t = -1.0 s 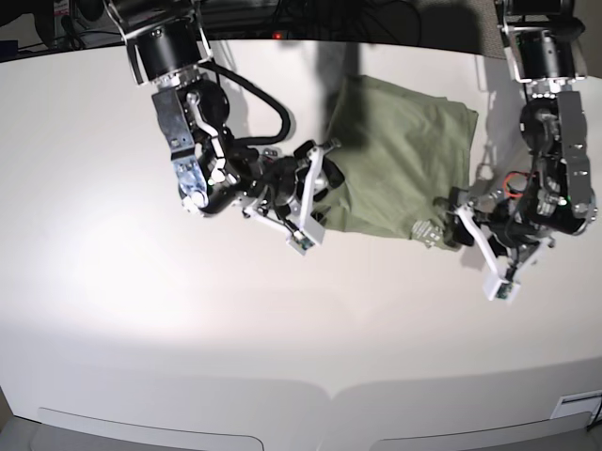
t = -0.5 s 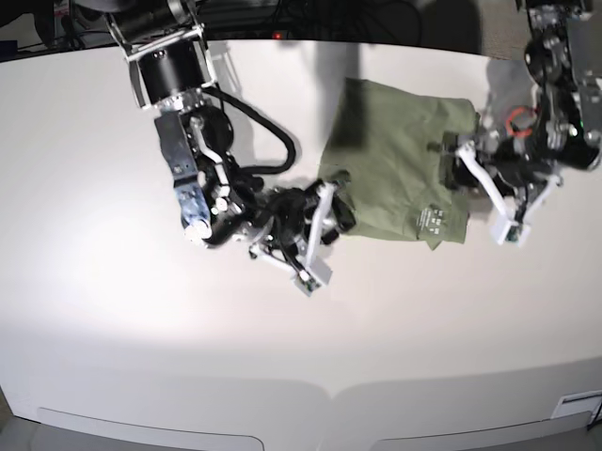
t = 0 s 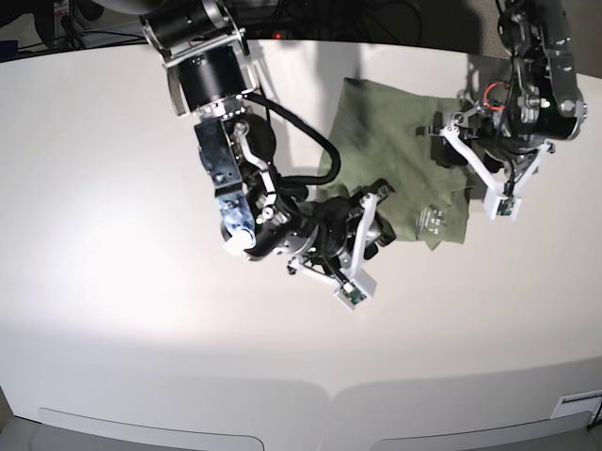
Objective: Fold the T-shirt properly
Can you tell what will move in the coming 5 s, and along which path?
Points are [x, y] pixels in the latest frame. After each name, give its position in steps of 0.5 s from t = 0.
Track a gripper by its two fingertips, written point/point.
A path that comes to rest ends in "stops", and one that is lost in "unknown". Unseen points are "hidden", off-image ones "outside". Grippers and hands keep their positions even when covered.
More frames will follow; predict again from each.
olive green T-shirt: [397, 164] [395, 174] [393, 183] stops
robot's left gripper: [480, 164]/[444, 158] [448, 138]/[412, 135] [437, 179]/[406, 177] [442, 202]/[410, 197] [441, 205]/[409, 199] [437, 233]/[405, 227] [448, 257]/[416, 251] [538, 225]/[500, 217] [556, 82]/[521, 70] outside outside
robot's right gripper: [411, 237]/[398, 251] [389, 217]/[377, 228] [352, 200]/[341, 210] [346, 146]/[335, 159] [351, 136]/[339, 149] [344, 181]/[331, 195] [280, 263]/[264, 275] [175, 204]/[157, 215] [142, 28]/[124, 38] outside outside

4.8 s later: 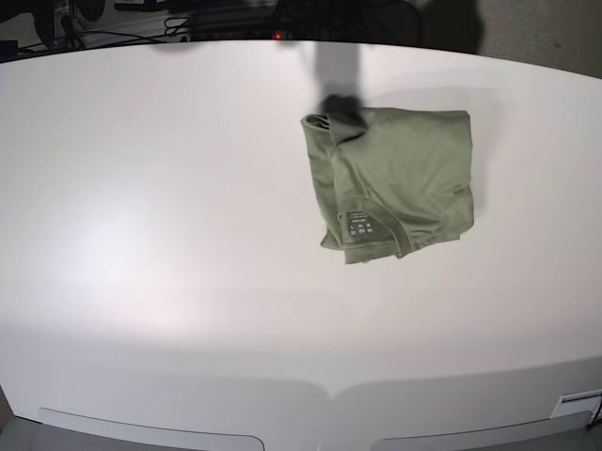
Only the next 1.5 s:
robot's right gripper: outside outside outside/[203, 11] outside/[201, 3]

